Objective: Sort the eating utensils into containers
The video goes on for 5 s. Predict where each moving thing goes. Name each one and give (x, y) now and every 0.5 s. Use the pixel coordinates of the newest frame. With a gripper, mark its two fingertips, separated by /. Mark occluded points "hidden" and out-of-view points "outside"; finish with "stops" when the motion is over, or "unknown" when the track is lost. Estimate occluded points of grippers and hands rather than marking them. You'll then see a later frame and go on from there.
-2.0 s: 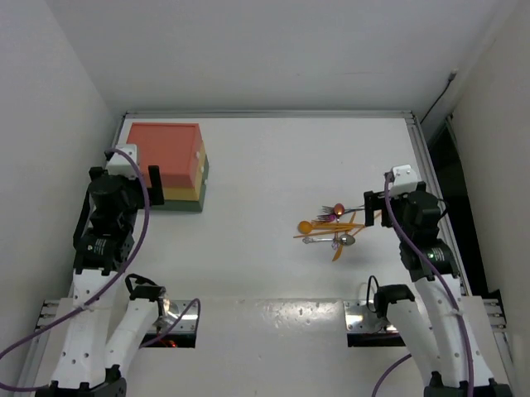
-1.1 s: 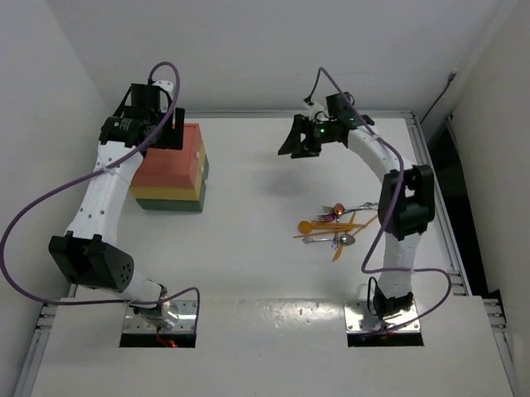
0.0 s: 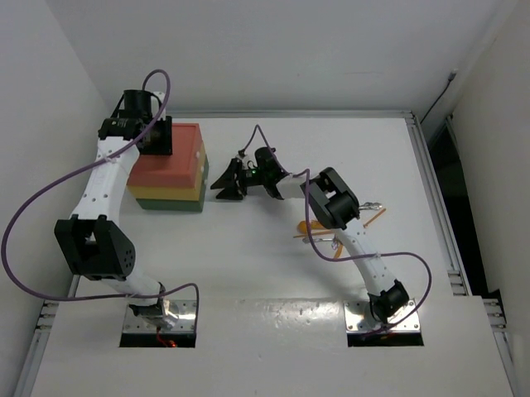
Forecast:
robot's right gripper: (211, 189)/(216, 197) (203, 186)/(207, 193) (204, 184)/(206, 190) (206, 179)/(209, 185) (205, 180)/(207, 186) (204, 183)/(206, 185) (207, 184)/(208, 186) (224, 191)/(224, 191) (234, 188)/(236, 192) (236, 165)/(248, 165) (229, 157)/(247, 156)

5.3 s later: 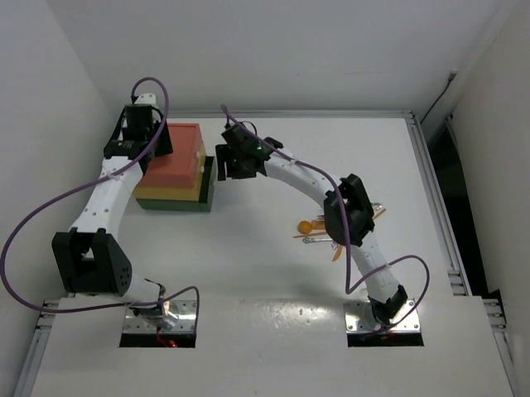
green drawer: (188, 184) (188, 184) (188, 184) (188, 183) (191, 182) (199, 182) (212, 182) (220, 183) stops
robot's left gripper: (154, 149)/(167, 147) (155, 150)/(168, 148) (155, 149)/(168, 148) (155, 149)/(168, 148) (155, 148)/(167, 146) (155, 148)/(167, 147) (155, 149)/(168, 147) (155, 148)/(168, 146) (156, 148)/(168, 147) (155, 145)/(171, 144) (179, 153)/(202, 160)
robot's right gripper: (221, 177)/(239, 176) (215, 177)/(233, 177) (205, 177)/(223, 178) (210, 180)/(220, 180) (215, 176)/(215, 176) (224, 175)/(225, 175) (239, 177)/(240, 177) (247, 179)/(248, 179) (243, 179)/(251, 177) (241, 159)/(251, 155) (321, 194)/(336, 184)

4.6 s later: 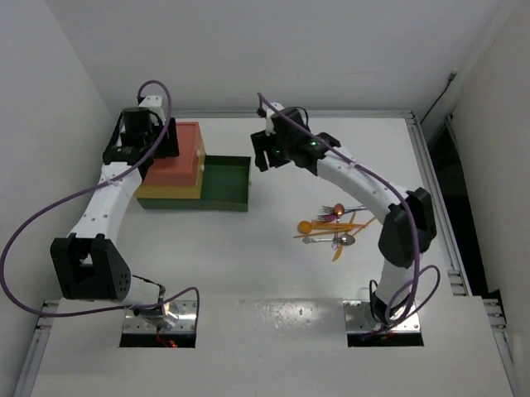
orange plastic spoon: (323, 227) (323, 227) (323, 227) (323, 227) (323, 227) (323, 227) (322, 228) (322, 228) (321, 227) (318, 225) (299, 207)
robot's left gripper: (158, 145)/(178, 145) (186, 160)/(209, 168) (183, 164)/(206, 174) (182, 163)/(206, 173) stops
robot's right gripper: (258, 163)/(274, 156) (331, 201)/(344, 191) (336, 222)/(345, 210) (337, 234)/(342, 221) (333, 231)/(337, 220) (334, 236)/(337, 225) (333, 234)/(335, 226) (332, 234)/(334, 224) (332, 233)/(333, 230) (330, 233)/(331, 231) (312, 210)/(312, 208)

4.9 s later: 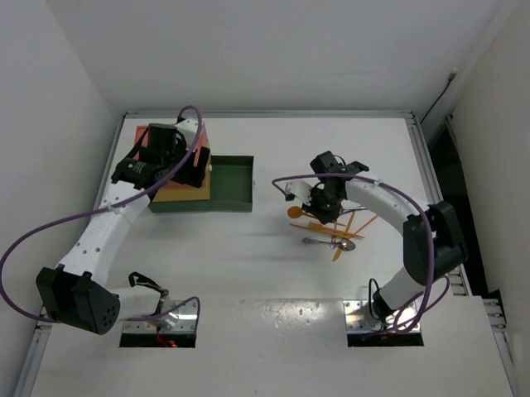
orange plastic spoon: (313, 218) (261, 176) (235, 171) (230, 181) (229, 185) stops
orange chopstick: (317, 231) (317, 231) (317, 231) (317, 231) (317, 231) (317, 231) (317, 231) (318, 228) (307, 214) (255, 172) (231, 172)
robot's left gripper: (181, 167)/(204, 175) (170, 165)/(200, 172) (158, 155)/(189, 157) (159, 151)/(189, 153) (159, 151)/(189, 154) (160, 152)/(190, 156) stops
robot's right gripper: (323, 222)/(323, 220) (262, 170)/(264, 168) (242, 184)/(244, 184) (231, 185)/(242, 177) (292, 201)/(298, 191) (327, 244)/(332, 232) (326, 237)/(330, 229) (326, 234)/(329, 229) (321, 227)/(322, 226) (262, 174)/(262, 173) (234, 182)/(235, 182)

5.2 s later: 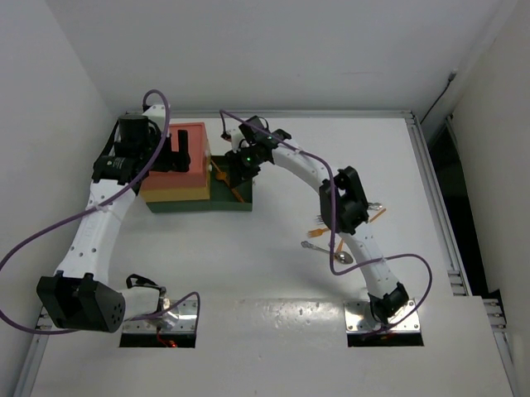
orange chopstick: (227, 179) (220, 192) stops
orange plastic fork: (333, 227) (333, 227) (333, 227) (332, 225) (329, 220) (304, 187) (239, 160) (230, 182) stops
robot's left gripper: (159, 156)/(189, 159) (161, 154)/(191, 157) (167, 155)/(196, 161) (168, 156)/(196, 161) (168, 157)/(196, 162) (168, 158)/(196, 163) (160, 156)/(189, 157) (153, 154)/(183, 152) (157, 152)/(187, 155) (170, 156)/(198, 161) (173, 158)/(200, 163)
robot's right gripper: (232, 187)/(237, 184) (262, 181)/(268, 173) (342, 243)/(344, 234) (346, 231)/(348, 222) (342, 224)/(343, 222) (330, 207)/(330, 207) (250, 173)/(250, 173) (235, 189)/(241, 184) (301, 178)/(306, 172) (363, 244)/(363, 237) (374, 232)/(372, 222)

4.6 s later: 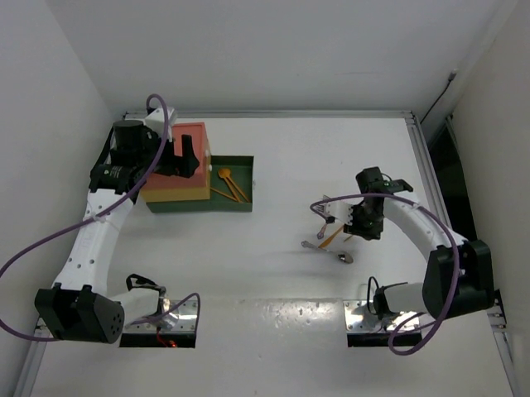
orange chopstick: (365, 226) (366, 226) (367, 227) (367, 227) (366, 225) (352, 201) (266, 156) (225, 170) (223, 180) stops
robot's left gripper: (170, 156)/(198, 162) (173, 158)/(200, 164) (174, 161)/(201, 166) (174, 161)/(201, 167) (174, 161)/(200, 167) (174, 161)/(201, 167) (178, 156)/(204, 161) (178, 156)/(204, 161) (178, 156)/(204, 161) (166, 156)/(195, 158) (182, 138)/(207, 153)
robot's right gripper: (366, 239)/(366, 232) (375, 232)/(372, 221) (374, 231)/(369, 221) (372, 228)/(369, 223) (372, 228)/(371, 227) (354, 209)/(354, 208) (266, 167)/(266, 167) (227, 177)/(227, 177) (226, 181)/(239, 173) (283, 171)/(298, 155) (351, 228)/(351, 218)

